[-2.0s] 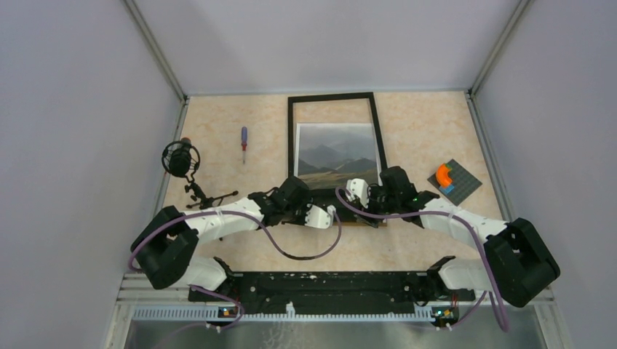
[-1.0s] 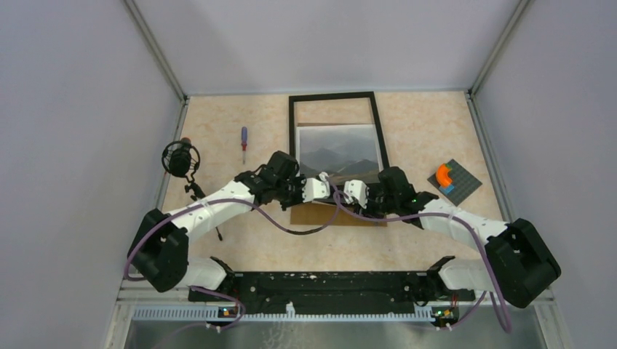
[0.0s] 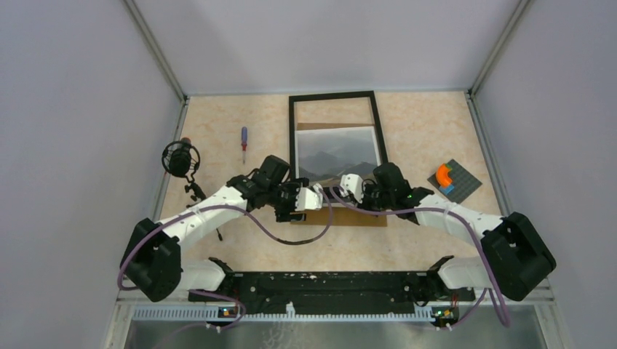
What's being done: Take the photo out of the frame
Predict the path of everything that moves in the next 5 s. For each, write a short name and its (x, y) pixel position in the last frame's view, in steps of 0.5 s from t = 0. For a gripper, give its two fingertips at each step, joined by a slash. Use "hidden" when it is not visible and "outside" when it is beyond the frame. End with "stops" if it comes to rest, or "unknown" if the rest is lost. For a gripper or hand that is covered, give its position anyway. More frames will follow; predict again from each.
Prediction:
landscape photo: (338, 166) (338, 166) (338, 166) (338, 166) (338, 166) (338, 166) (338, 167) (338, 167) (339, 173) (341, 178) (348, 146)
robot's left gripper: (301, 195)/(299, 217) (299, 194)/(299, 204) (304, 187)/(304, 188) (301, 196)/(300, 211) (299, 198)/(300, 203) (301, 206)/(301, 206) (303, 207)/(303, 207) (301, 199)/(302, 211) (295, 173)/(302, 200) (263, 143)/(284, 162) (259, 146)/(281, 163)
robot's right gripper: (355, 205)/(355, 205) (355, 206)/(355, 206) (355, 207)/(355, 206) (355, 207)/(355, 207) (353, 205)/(353, 205) (354, 206)/(354, 206) (354, 207)/(354, 207) (354, 207)/(354, 207) (356, 202)/(356, 202) (368, 179)/(368, 179) (384, 114)/(384, 114)

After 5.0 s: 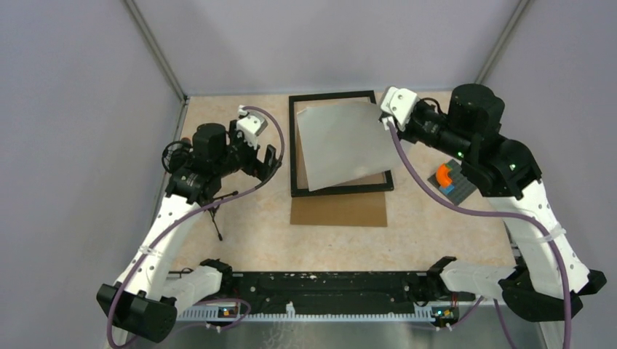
landscape photo: (349, 144) (342, 95) (330, 97) (333, 113) (336, 129) (338, 137) (340, 144) stops
robot's left gripper: (257, 146)/(280, 162) (248, 141)/(273, 154) (247, 141)/(272, 154) (249, 143)/(273, 156) (249, 143)/(273, 156) (249, 144)/(273, 157) (250, 144)/(274, 157) (250, 144)/(274, 157) (252, 145)/(275, 158) (257, 127)/(279, 141) (261, 119)/(284, 128)
robot's right gripper: (383, 109)/(383, 108) (357, 62)/(357, 62) (344, 105)/(344, 105) (346, 167)/(346, 167) (342, 164)/(342, 164) (345, 170)/(345, 170) (349, 183)/(349, 182) (348, 185)/(347, 179) (351, 188)/(345, 166) (352, 173)/(358, 143) (416, 126)/(440, 118)

